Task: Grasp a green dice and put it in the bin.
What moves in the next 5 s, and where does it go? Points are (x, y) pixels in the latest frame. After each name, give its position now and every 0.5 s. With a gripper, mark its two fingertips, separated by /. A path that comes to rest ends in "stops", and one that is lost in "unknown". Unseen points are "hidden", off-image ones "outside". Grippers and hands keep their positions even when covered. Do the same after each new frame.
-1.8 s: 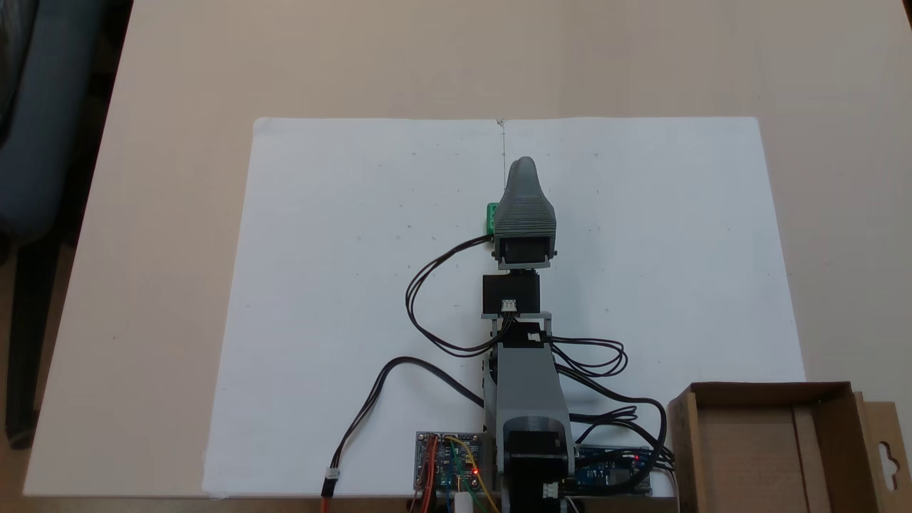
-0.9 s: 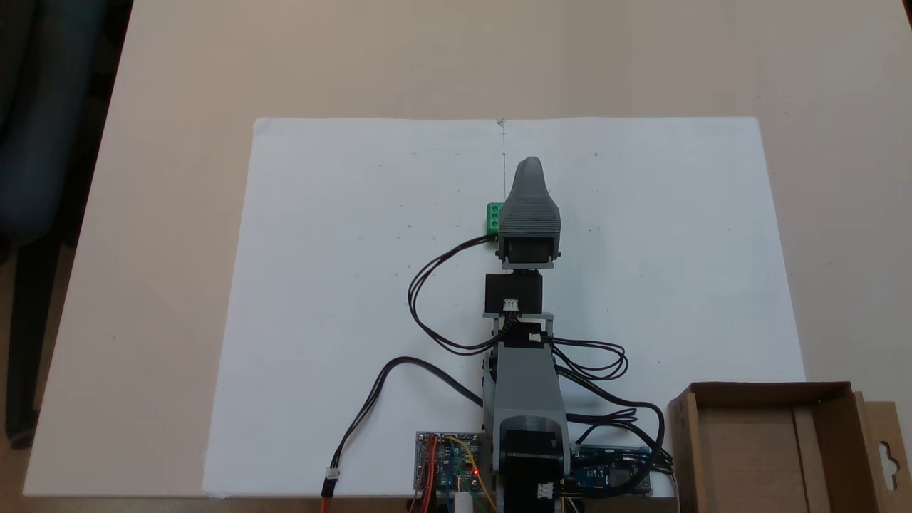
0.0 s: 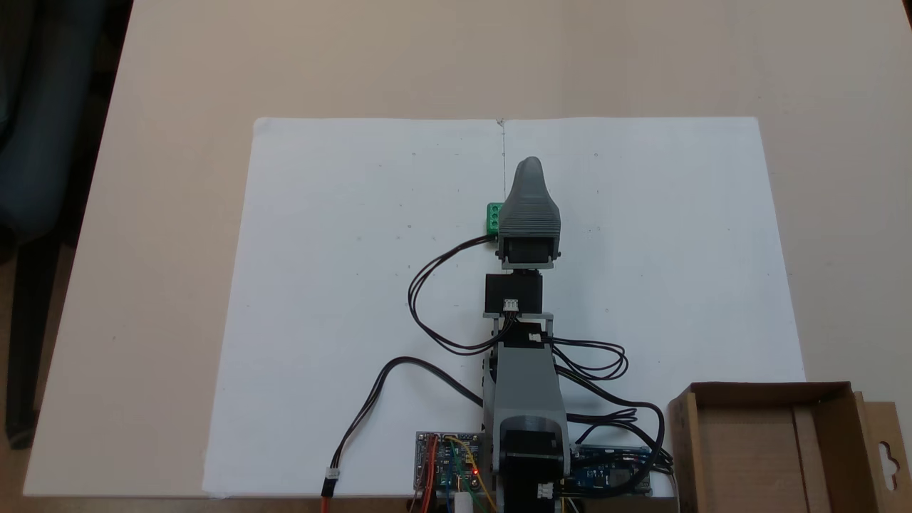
gripper: (535, 182)/(530, 174) (535, 88)/(529, 113) (530, 22)/(524, 73) (523, 89)/(519, 150) (530, 143)/(525, 207) (519, 135)/(515, 197) (517, 135)/(513, 193) (511, 141)/(508, 196) (511, 139)/(508, 193) (510, 132)/(508, 185) (509, 147)/(506, 197)

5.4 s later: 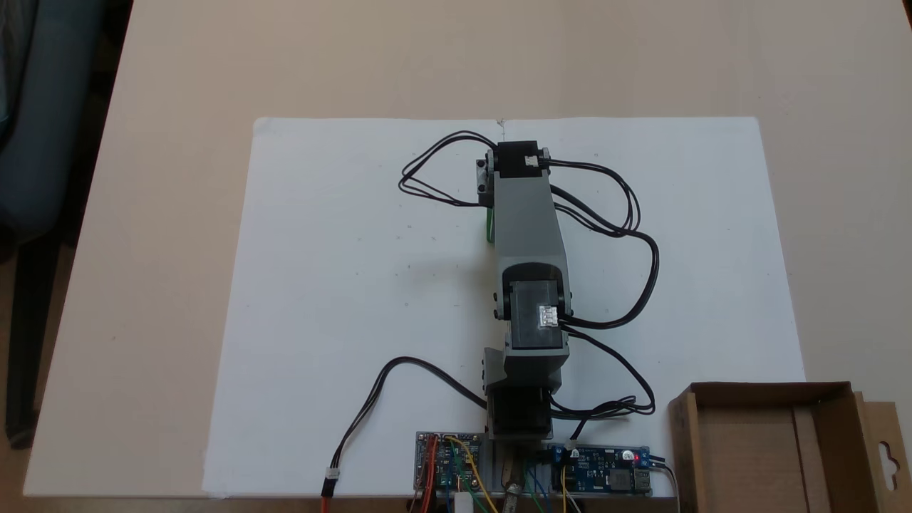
green dice: (506, 222) (506, 224) (506, 225) (506, 227) (510, 227) (519, 197) hidden hidden hidden hidden (750, 496)
gripper: (508, 148)/(505, 197) (507, 161)/(505, 208) (507, 166)/(504, 211) (505, 188)/(503, 211) (508, 182)/(505, 205) (526, 150)/(522, 176) (646, 117)/(631, 142) (834, 239)/(808, 258) (890, 405)/(855, 415) (872, 445)/(836, 449) (903, 465)/(832, 457)

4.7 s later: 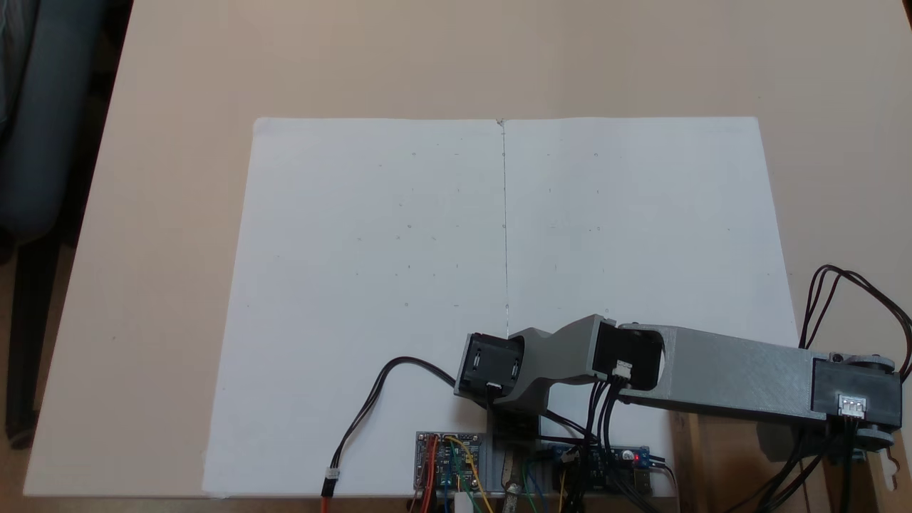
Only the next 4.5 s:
gripper: (876, 446)/(835, 449) (909, 415)/(838, 409) (756, 70)/(713, 118) (536, 67)/(532, 123) (530, 27)/(529, 79) (506, 75)/(507, 117) (504, 125)/(505, 157) (522, 147)/(521, 165) (526, 176)/(525, 172) (543, 182)/(544, 175)

